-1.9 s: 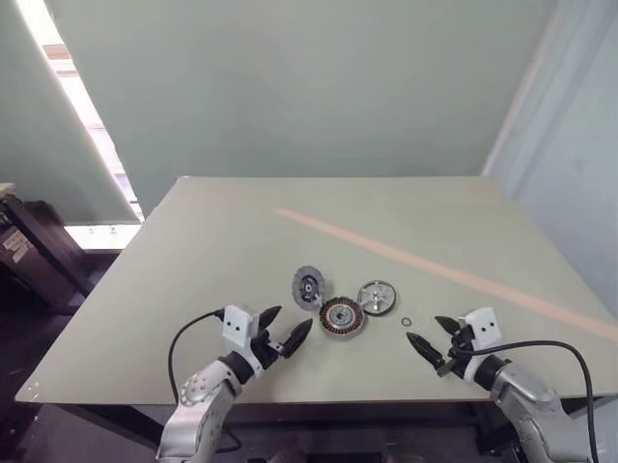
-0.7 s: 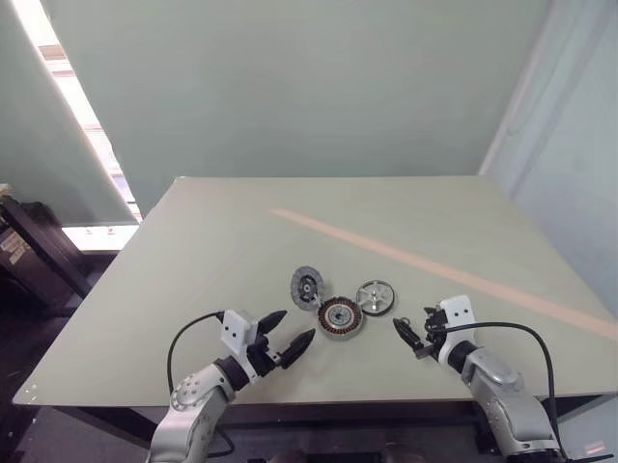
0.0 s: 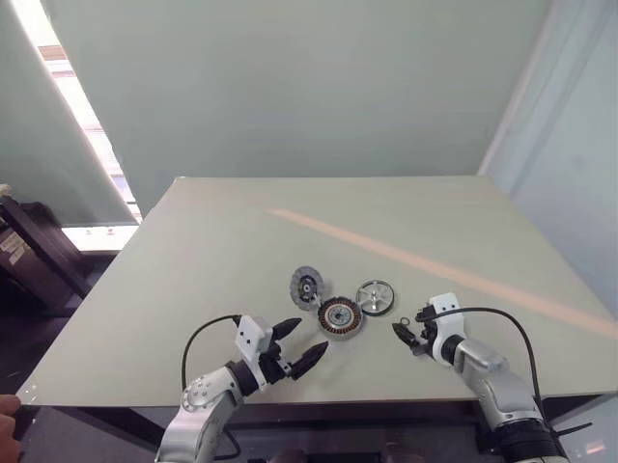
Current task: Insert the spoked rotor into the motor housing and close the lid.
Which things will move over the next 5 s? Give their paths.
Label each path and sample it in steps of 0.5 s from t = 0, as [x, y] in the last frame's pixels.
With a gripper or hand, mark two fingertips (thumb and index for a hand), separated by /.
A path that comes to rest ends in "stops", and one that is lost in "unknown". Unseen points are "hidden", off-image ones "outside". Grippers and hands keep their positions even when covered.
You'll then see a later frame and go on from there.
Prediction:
small black ring: [405, 321] [403, 320] [391, 296] [391, 296] [389, 295] [389, 295] [389, 295] [389, 297] [397, 307] [383, 312] [354, 312]
spoked rotor: [376, 298] [373, 298] [371, 297] [371, 297] [367, 292] stops
left gripper: [302, 318]/[328, 341] [303, 322]/[330, 345] [305, 322]/[332, 346] [307, 319]/[333, 343] [301, 322]/[329, 346] [300, 321]/[328, 345] [300, 321]/[328, 345] [302, 321]/[331, 345] [303, 319]/[332, 343] [285, 316]/[315, 337] [275, 317]/[305, 337]
right gripper: [392, 323]/[419, 312] [399, 321]/[409, 317] [405, 321]/[408, 319] [387, 304]/[408, 295] [380, 302]/[400, 292] [373, 300]/[392, 291] [376, 301]/[391, 291] [382, 300]/[390, 295] [393, 309]/[398, 305] [380, 313]/[384, 310] [351, 313]/[355, 310]
human hand on the left: [14, 421]/[20, 400] [13, 431]/[19, 412] outside [25, 378]/[23, 344] [46, 360]/[40, 333] [52, 358]/[47, 333] [53, 363]/[49, 337] [47, 369]/[43, 344] outside outside outside

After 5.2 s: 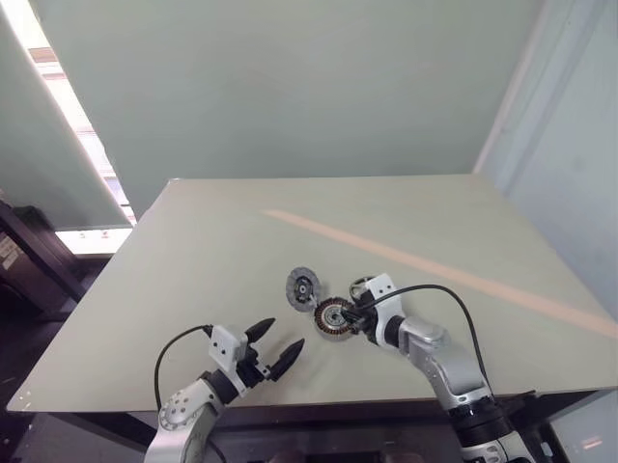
left gripper: [275, 318]/[305, 339] [279, 322]/[308, 344] [284, 326]/[312, 348] [284, 326]/[312, 350] [284, 327]/[312, 350] [285, 327]/[314, 350] [286, 326]/[315, 350] [288, 326]/[316, 351] stops
right gripper: [341, 313]/[344, 311] [332, 316]/[336, 313] [331, 316]/[335, 313] [331, 317]/[335, 313] [331, 317]/[335, 313] [331, 318]/[335, 313] [325, 320]/[338, 309] [322, 316]/[339, 303] [331, 310]/[336, 306] [345, 301]/[349, 297] [379, 264]/[381, 259]

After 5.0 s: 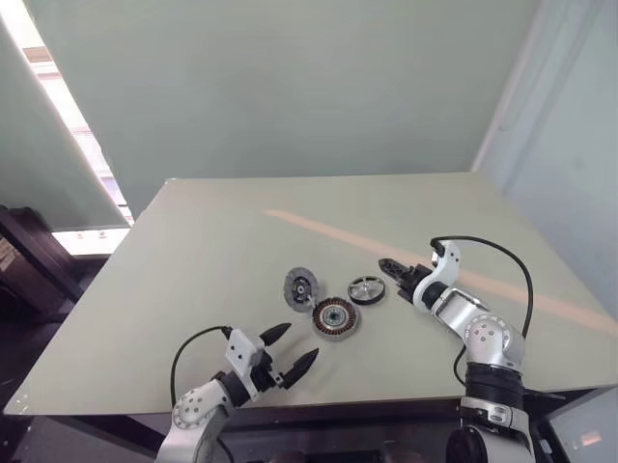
spoked rotor: [367, 290] [367, 290] [368, 287] [361, 284] [349, 291] [340, 305] [334, 309] [332, 309] [333, 312] [335, 315] [336, 316]
right gripper: [379, 264]/[381, 259] [375, 288]/[377, 284] [372, 292]/[374, 287] [370, 292]/[371, 288] [358, 299]/[359, 295] [350, 311]/[351, 307] [342, 314]/[343, 311] [339, 314]/[340, 310] [338, 314]/[337, 307] [346, 316]/[338, 303] [345, 312]/[340, 304]

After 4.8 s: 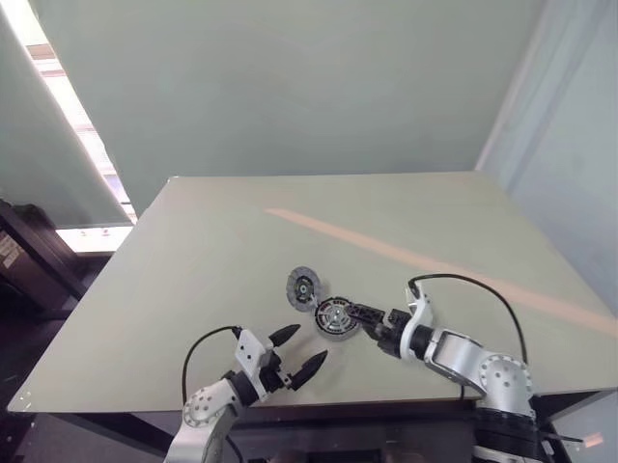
spoked rotor: [336, 316] [336, 316] [336, 316] [335, 316] [335, 316] [336, 316] [336, 316] [338, 315] [339, 315] [337, 325] [328, 333]
motor housing with copper coils: [336, 318] [336, 318] [336, 318] [336, 318] [336, 318] [336, 318] [337, 318] [339, 317] [340, 318] [338, 327] [329, 335]
grey motor lid: [304, 289] [304, 289] [304, 289] [304, 289] [304, 289] [304, 289] [306, 288] [316, 281] [317, 280] [323, 286] [328, 288]
left gripper: [300, 324]/[327, 350] [301, 323]/[329, 349] [299, 324]/[327, 350] [299, 324]/[326, 350] [301, 325]/[328, 350] [303, 326]/[330, 352] [302, 327]/[329, 352] [301, 327]/[328, 352] [301, 326]/[328, 351] [300, 326]/[327, 352] [273, 337]/[301, 359]
right gripper: [351, 316]/[345, 307] [336, 305]/[334, 299] [339, 309]/[341, 305] [346, 326]/[350, 306] [355, 342]/[357, 305] [345, 351]/[349, 304] [340, 342]/[345, 301] [339, 335]/[343, 299] [337, 335]/[344, 299] [331, 344]/[343, 309] [320, 350]/[339, 316]

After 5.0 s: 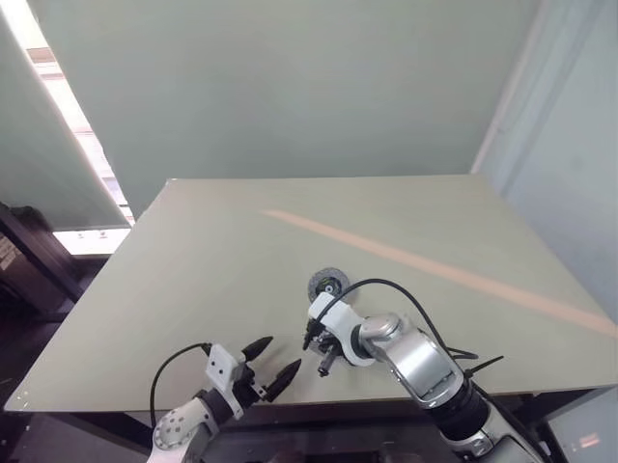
grey motor lid: [328, 288] [329, 289] [326, 291] [325, 291] [325, 291] [325, 291] [325, 291] [325, 291] [352, 297] [369, 301] [368, 315]
left gripper: [273, 337]/[301, 359] [271, 335]/[300, 357] [273, 335]/[301, 358] [273, 334]/[302, 357] [277, 335]/[305, 359] [279, 335]/[307, 360] [281, 335]/[309, 361] [283, 335]/[310, 361] stops
right gripper: [320, 350]/[339, 316] [311, 350]/[335, 318] [303, 359]/[339, 315] [325, 352]/[349, 313] [338, 355]/[349, 313] [337, 358]/[347, 314] [338, 362]/[344, 316] [340, 364]/[340, 319] [340, 353]/[337, 314] [336, 345]/[335, 308] [328, 354]/[332, 314]

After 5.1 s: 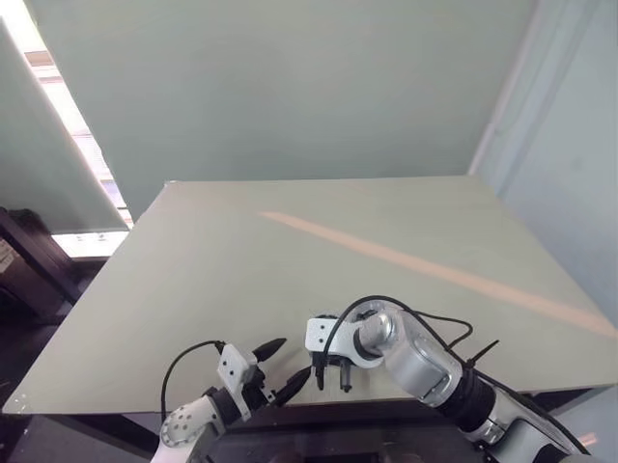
grey motor lid: [368, 320] [366, 328] [365, 328] [367, 328] [367, 328] [367, 331] [348, 329] [331, 337] stops
left gripper: [287, 339]/[313, 366] [289, 340]/[316, 367] [290, 340]/[317, 367] [289, 341]/[316, 368] [281, 337]/[309, 362] [276, 335]/[304, 360] [275, 336]/[302, 361] [273, 337]/[300, 363] [273, 339]/[301, 365] [277, 333]/[304, 361] [285, 349]/[291, 355]
right gripper: [326, 357]/[331, 316] [318, 362]/[330, 324] [317, 362]/[329, 324] [318, 369]/[334, 317] [322, 287]/[334, 253] [398, 303]/[407, 269] [358, 328]/[369, 296] [326, 345]/[337, 311] [319, 325]/[337, 294] [325, 335]/[342, 303] [323, 347]/[340, 314]

